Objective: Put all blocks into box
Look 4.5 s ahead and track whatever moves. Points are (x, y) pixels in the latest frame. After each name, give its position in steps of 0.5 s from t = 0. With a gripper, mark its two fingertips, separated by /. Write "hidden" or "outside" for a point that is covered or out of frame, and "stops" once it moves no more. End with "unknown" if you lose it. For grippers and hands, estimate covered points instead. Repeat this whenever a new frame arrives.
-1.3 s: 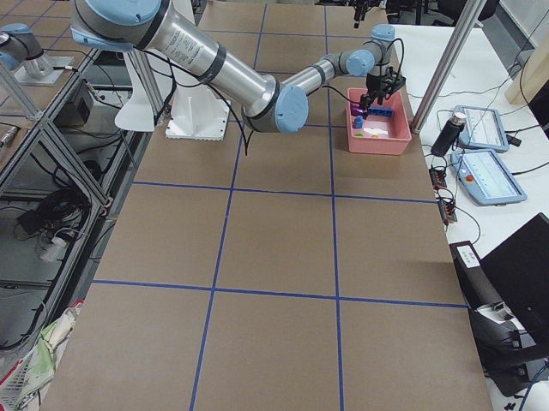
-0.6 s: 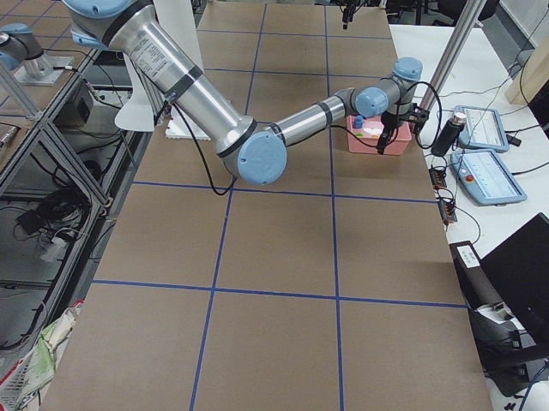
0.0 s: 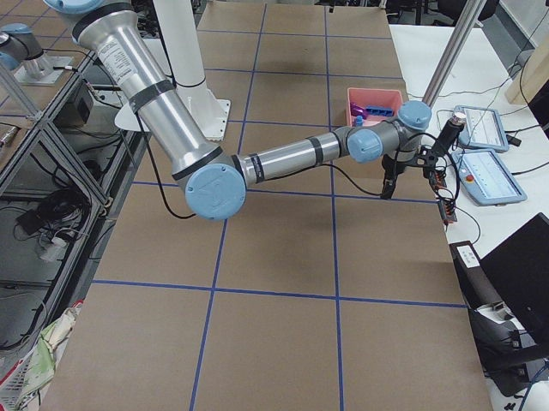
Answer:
robot's left gripper: (334, 7)/(330, 14) outside outside outside stops
robot's right gripper: (387, 177)/(384, 198) (371, 235)/(375, 263) (331, 264)/(334, 295) (317, 252)/(317, 281) (314, 249)/(314, 278) (314, 248)/(314, 276) stops

